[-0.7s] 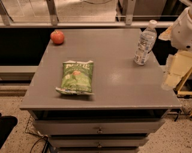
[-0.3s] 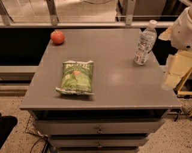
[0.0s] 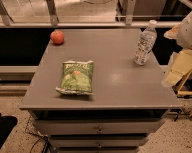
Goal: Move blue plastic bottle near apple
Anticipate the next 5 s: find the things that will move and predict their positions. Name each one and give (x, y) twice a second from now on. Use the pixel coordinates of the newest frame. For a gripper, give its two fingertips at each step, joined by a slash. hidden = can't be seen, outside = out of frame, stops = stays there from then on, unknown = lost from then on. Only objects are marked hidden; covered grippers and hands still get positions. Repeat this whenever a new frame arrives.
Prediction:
clear plastic water bottle: (145, 45) (145, 45) (145, 45) (145, 45) (145, 45) (145, 45) (145, 42) (145, 40) (145, 40) (143, 36) (136, 25)
robot gripper with yellow fingers: (165, 84)/(165, 35) (168, 80)/(179, 41) (164, 73)/(182, 43) (157, 63)/(179, 42) (152, 54)/(173, 36) (147, 48)/(165, 33) (144, 38)/(153, 31) (143, 36)/(151, 30) (142, 36)/(150, 29) (140, 32)/(148, 25) (132, 21)/(141, 13)

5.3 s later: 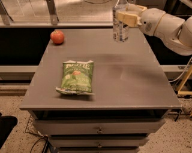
clear plastic water bottle: (121, 19) (99, 18) (81, 21) (74, 22) (71, 23) (70, 24) (68, 25) (68, 29) (68, 32) stops
robot gripper with yellow fingers: (117, 15)/(125, 7) (94, 13)/(103, 6) (75, 17)/(83, 9) (69, 19)/(77, 11) (65, 21)/(74, 12) (64, 22)/(72, 13) (62, 23)/(71, 14) (62, 27)/(70, 18) (62, 32)/(70, 22) (61, 33)/(69, 23) (61, 33)/(69, 24)

